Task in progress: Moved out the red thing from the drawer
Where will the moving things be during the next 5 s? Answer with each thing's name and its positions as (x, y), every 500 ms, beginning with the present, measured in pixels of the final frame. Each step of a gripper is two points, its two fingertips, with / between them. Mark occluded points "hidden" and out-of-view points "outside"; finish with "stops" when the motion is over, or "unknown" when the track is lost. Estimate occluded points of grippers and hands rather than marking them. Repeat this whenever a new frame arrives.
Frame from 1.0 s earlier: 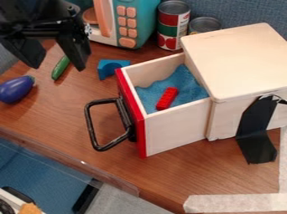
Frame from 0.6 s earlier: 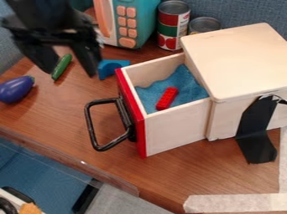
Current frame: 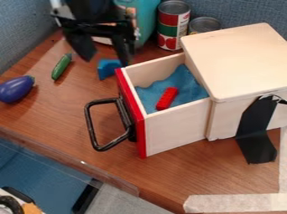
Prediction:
red toy brick: (167, 99) (167, 99) (167, 99) (167, 99) (167, 99) (167, 99) (163, 99) (146, 87) (124, 68) (97, 55) (52, 69)
black robot gripper: (88, 60)/(126, 65) (116, 66)/(152, 72) (135, 66)/(170, 71) (139, 76)/(171, 82) (143, 86)/(173, 93) (145, 91)/(175, 100) (149, 98)/(172, 105) (138, 87)/(154, 92) (115, 67)/(131, 72) (88, 55)/(104, 58) (42, 69)/(58, 73)

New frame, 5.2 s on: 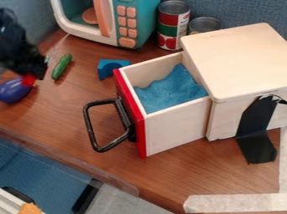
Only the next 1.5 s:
red toy brick: (34, 75) (34, 98) (40, 110) (41, 110)
black robot gripper: (23, 74)/(39, 79) (23, 98)/(39, 103) (30, 110)/(45, 113) (13, 92)/(40, 94)

